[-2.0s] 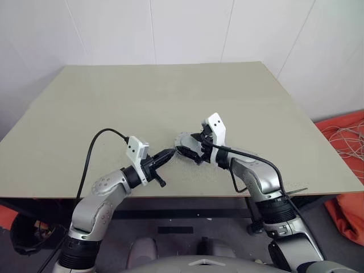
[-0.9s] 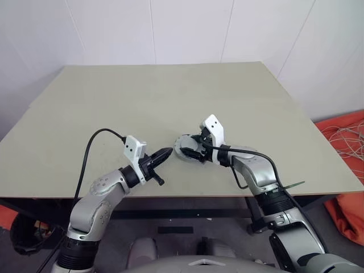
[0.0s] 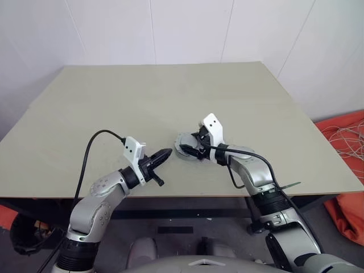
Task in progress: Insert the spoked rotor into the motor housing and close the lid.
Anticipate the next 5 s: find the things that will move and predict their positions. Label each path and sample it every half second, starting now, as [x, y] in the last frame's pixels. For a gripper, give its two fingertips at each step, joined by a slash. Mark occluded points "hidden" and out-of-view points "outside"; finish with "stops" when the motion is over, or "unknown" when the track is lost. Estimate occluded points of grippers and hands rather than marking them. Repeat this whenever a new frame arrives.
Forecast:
left gripper: [172, 149]/[172, 151] [172, 150]/[172, 151] [171, 150]/[171, 151] [168, 147]/[168, 148] [166, 141]/[166, 142] [179, 130]/[179, 131] [186, 134]/[186, 136] [188, 138]/[188, 139] [188, 138]/[188, 139] stops
right gripper: [179, 145]/[191, 134] [179, 146]/[190, 134] [178, 146]/[190, 134] [178, 146]/[190, 134] [178, 146]/[190, 135] [178, 146]/[190, 135] [178, 146]/[190, 135] [177, 146]/[190, 134] [175, 145]/[190, 132] [176, 148]/[191, 134] [200, 148]/[216, 140]

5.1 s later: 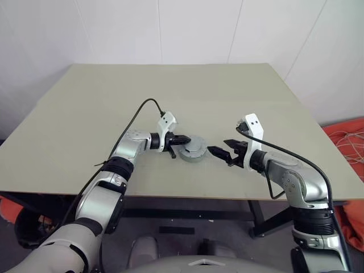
round gray motor housing: [192, 150] [193, 150] [193, 150] [193, 150] [192, 150] [190, 149] [187, 148] [187, 148] [187, 147] [185, 145] [183, 138]
round gray lid: [193, 146] [194, 146] [193, 146] [193, 146] [192, 146] [190, 145] [187, 143] [187, 143] [187, 143] [185, 140] [183, 133]
left gripper: [191, 139]/[191, 140] [192, 139]/[192, 140] [192, 139]/[192, 140] [192, 139]/[192, 140] [191, 138]/[191, 140] [191, 138]/[191, 139] [189, 136]/[189, 138] [189, 136]/[189, 138] [184, 128]/[184, 130] [162, 153]/[162, 155] [156, 152]/[156, 154]
right gripper: [207, 147]/[224, 141] [198, 138]/[210, 144] [195, 139]/[205, 147] [194, 141]/[204, 151] [195, 140]/[203, 154] [195, 140]/[201, 155] [193, 145]/[198, 153] [193, 146]/[198, 153] [194, 144]/[198, 153] [193, 141]/[197, 149] [191, 134]/[195, 143]

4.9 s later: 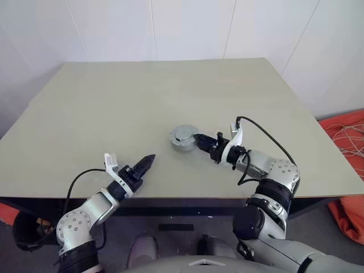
round gray motor housing: [185, 139] [177, 133] [169, 127] [164, 125] [163, 125] [161, 126] [153, 126] [133, 127] [109, 131] [108, 138] [107, 139]
round gray lid: [184, 134] [176, 128] [169, 122] [164, 120] [163, 121] [161, 122] [153, 122] [133, 123] [109, 128] [108, 135] [107, 136]
left gripper: [155, 154]/[155, 156] [159, 141]/[160, 148] [163, 128]/[166, 141] [165, 120]/[168, 137] [163, 120]/[165, 137] [162, 119]/[162, 137] [154, 119]/[154, 136] [134, 120]/[135, 136] [110, 123]/[111, 137] [109, 130]/[110, 143] [107, 126]/[110, 145]
right gripper: [193, 135]/[196, 144] [185, 129]/[189, 139] [178, 124]/[181, 133] [173, 121]/[177, 132] [172, 122]/[175, 133] [171, 123]/[174, 134] [179, 121]/[184, 135] [189, 125]/[196, 142] stops

